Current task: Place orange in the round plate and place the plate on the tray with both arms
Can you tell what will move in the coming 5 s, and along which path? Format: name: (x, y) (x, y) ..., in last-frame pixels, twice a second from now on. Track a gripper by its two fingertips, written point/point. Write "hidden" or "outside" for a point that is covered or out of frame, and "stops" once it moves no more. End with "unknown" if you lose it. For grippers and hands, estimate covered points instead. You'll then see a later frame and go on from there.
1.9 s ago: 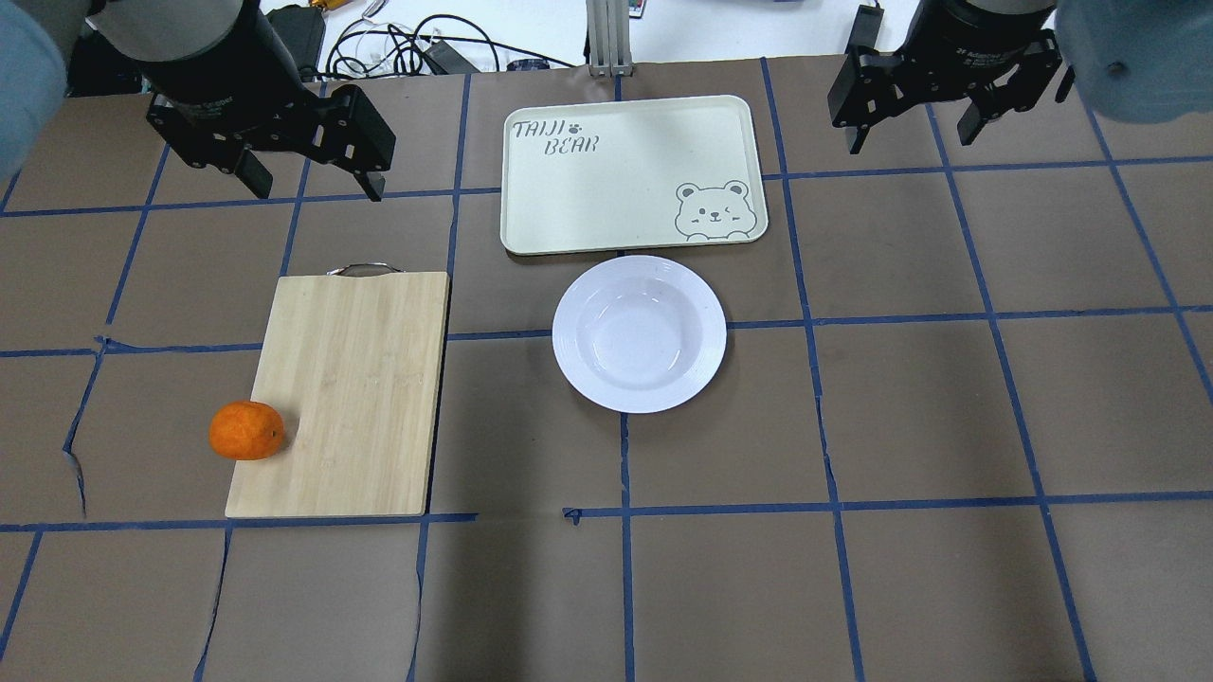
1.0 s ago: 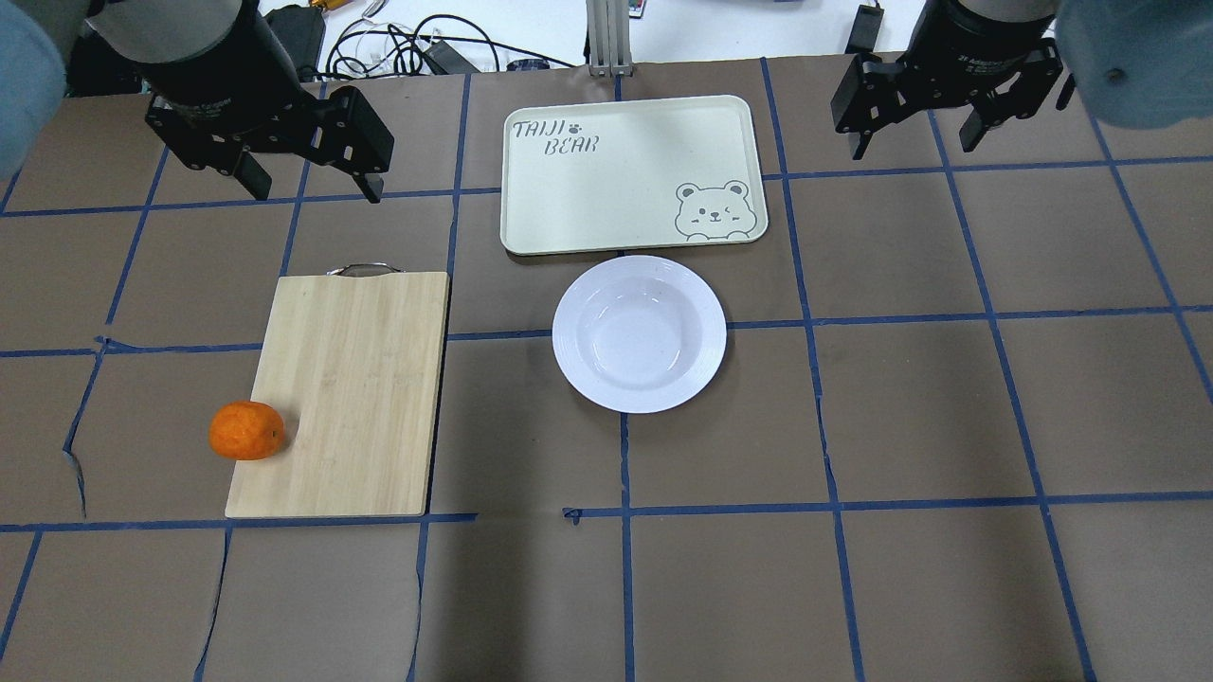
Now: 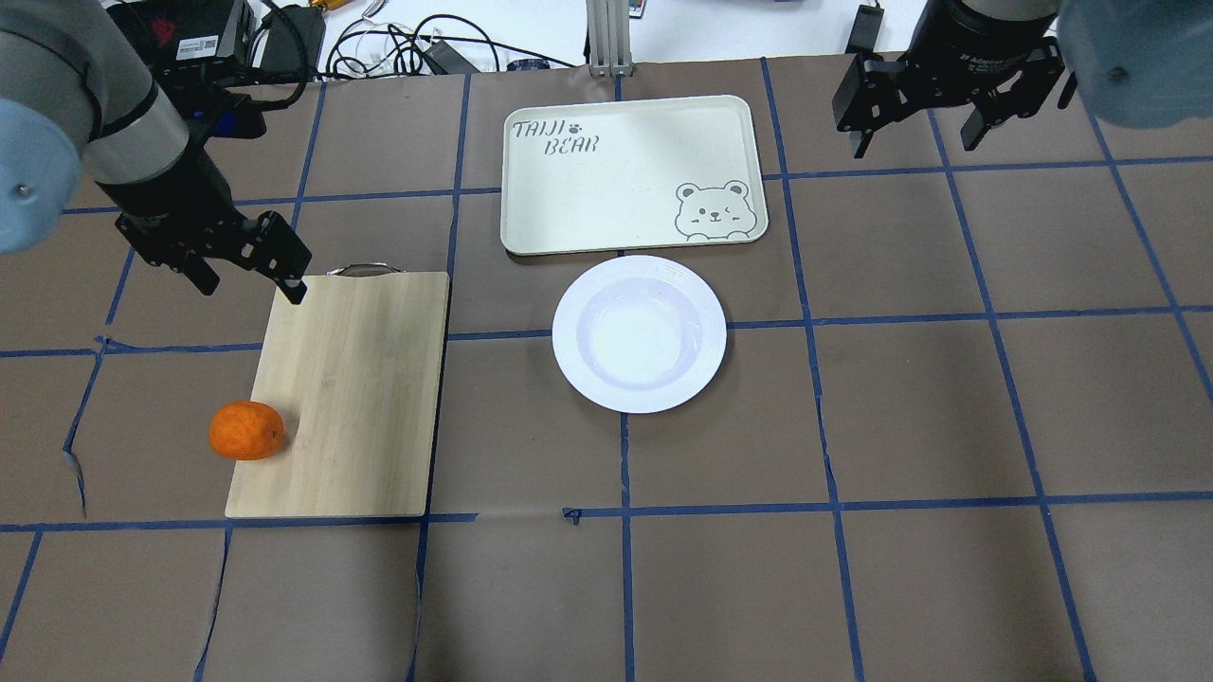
orange: (246, 430) (246, 430) (247, 429) (249, 412) (252, 395) (287, 378) (408, 359) (528, 340) (624, 325) (632, 322) (626, 309)
robot's left gripper: (217, 288)/(298, 296) (187, 381)/(263, 392) (189, 409)/(261, 423) (210, 428)/(275, 441) (219, 423)/(269, 435) (250, 361)/(301, 372) (379, 316)/(435, 319) (537, 323)/(591, 312) (600, 333)/(650, 320) (591, 319)/(657, 301) (534, 284)/(615, 273)

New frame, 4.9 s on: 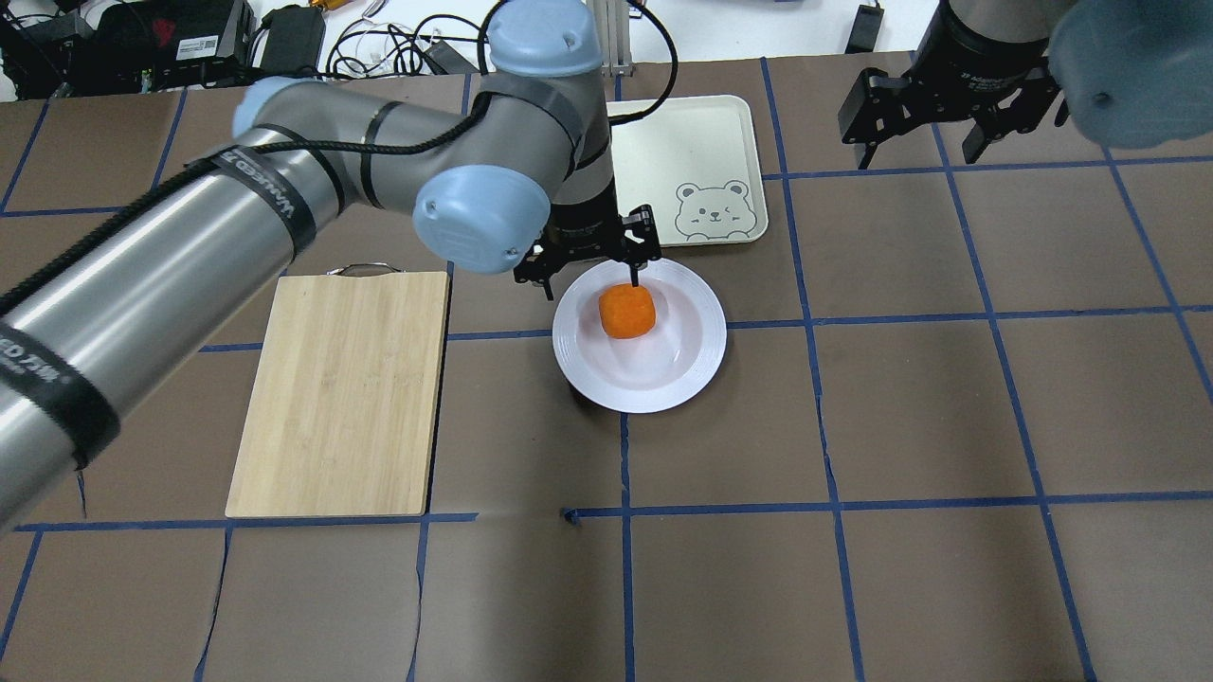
orange: (627, 311) (624, 306) (624, 307) (625, 309) (625, 311) (625, 311) (625, 311) (625, 311) (620, 310) (618, 289) (621, 229)
white round plate: (639, 333) (639, 333) (639, 333) (639, 333) (639, 333) (639, 333) (639, 333) (638, 333) (636, 330) (639, 313) (644, 255)
robot's left gripper: (556, 293)/(631, 279) (479, 259)/(573, 253) (441, 264)/(545, 261) (393, 282)/(495, 289) (299, 221)/(401, 223) (285, 212)/(388, 214) stops
robot's right gripper: (862, 160)/(961, 156) (799, 185)/(882, 192) (749, 260)/(819, 274) (717, 292)/(778, 312) (677, 325)/(736, 345) (669, 343)/(726, 364) (666, 355)/(715, 374) (668, 355)/(706, 370) (678, 353)/(689, 358) (687, 327)/(692, 329) (693, 293)/(697, 295)

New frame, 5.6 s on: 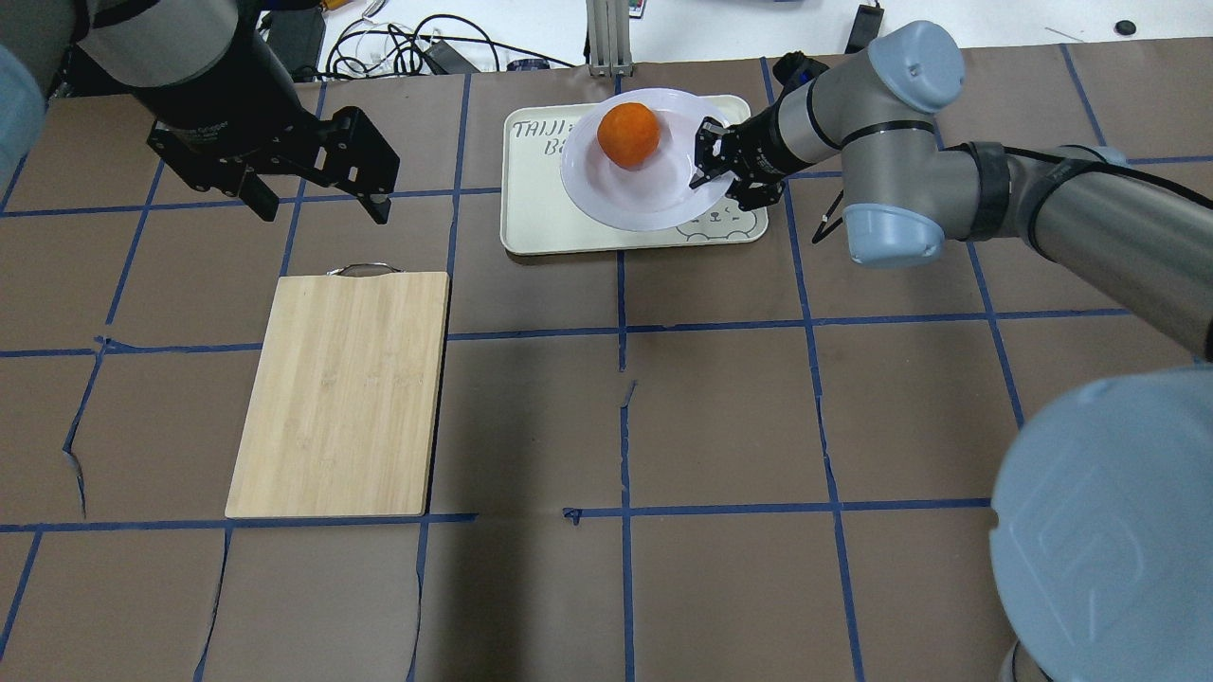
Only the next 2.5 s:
robot's right gripper: (695, 182)/(698, 185) (688, 175)/(691, 177) (683, 183)/(692, 191) (696, 116)/(747, 149) (793, 90)/(866, 110) (854, 118)/(953, 121)

